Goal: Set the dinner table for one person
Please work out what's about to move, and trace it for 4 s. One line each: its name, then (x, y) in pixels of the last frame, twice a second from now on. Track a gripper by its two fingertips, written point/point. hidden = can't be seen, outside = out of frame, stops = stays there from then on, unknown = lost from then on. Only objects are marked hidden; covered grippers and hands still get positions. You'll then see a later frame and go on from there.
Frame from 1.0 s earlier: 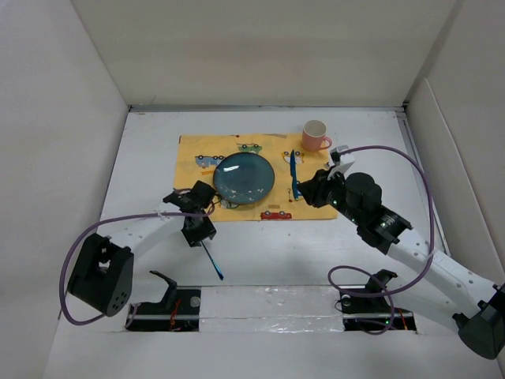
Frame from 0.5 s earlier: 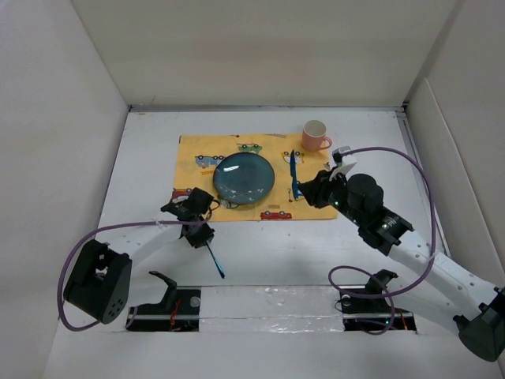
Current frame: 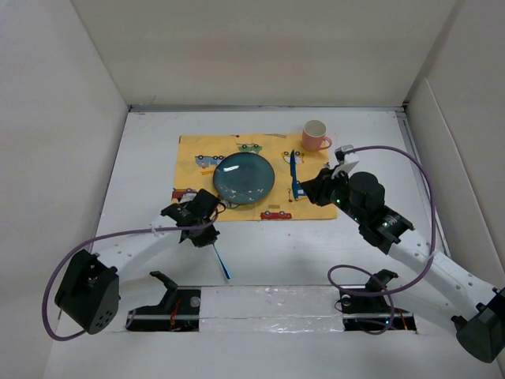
blue metal fork: (215, 249) (211, 183) (205, 180) (202, 174) stops
robot's left gripper: (210, 241)/(213, 239) (210, 174)/(213, 174) (205, 173)/(208, 173) (203, 167)/(206, 167) (204, 169)/(207, 170) (192, 160)/(209, 161) (151, 141)/(177, 131) (111, 194)/(134, 181) (140, 190)/(165, 179)
robot's right gripper: (300, 183)/(305, 182) (302, 184)/(306, 183) (301, 184)/(306, 183) (296, 187)/(301, 186) (295, 188)/(300, 187) (297, 187)/(300, 186) (295, 187)/(300, 185) (412, 178)/(419, 178) (367, 174)/(379, 178)

